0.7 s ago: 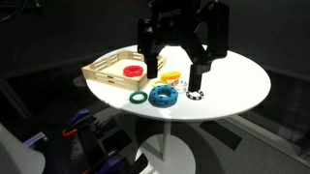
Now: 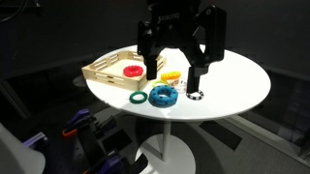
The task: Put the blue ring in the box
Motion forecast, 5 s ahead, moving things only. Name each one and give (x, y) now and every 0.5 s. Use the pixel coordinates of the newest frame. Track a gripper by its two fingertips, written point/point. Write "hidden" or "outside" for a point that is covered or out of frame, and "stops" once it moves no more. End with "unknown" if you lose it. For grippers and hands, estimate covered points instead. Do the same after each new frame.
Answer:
blue ring: (163, 96) (163, 96) (163, 96) (163, 96) (163, 96) (164, 96) (165, 93) (158, 82) (150, 69) (142, 66) (137, 64)
gripper: (191, 93)/(153, 81) (188, 86)/(157, 76) (190, 92)/(164, 81) (187, 106)/(164, 94) (185, 108)/(164, 96) (181, 105)/(167, 99) (179, 101)/(171, 97) (172, 89)/(165, 86) (160, 76)/(154, 73) (153, 73)/(147, 70) (146, 70)/(140, 67)

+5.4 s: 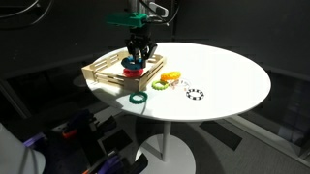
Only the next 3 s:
blue ring: (133, 63) (134, 70) stops
gripper: (143, 68)/(137, 66) (146, 70)/(138, 68) (153, 70)/(136, 67) (163, 74)/(145, 69) (172, 67)/(153, 61) (171, 47)/(150, 42) (168, 17)/(145, 17)

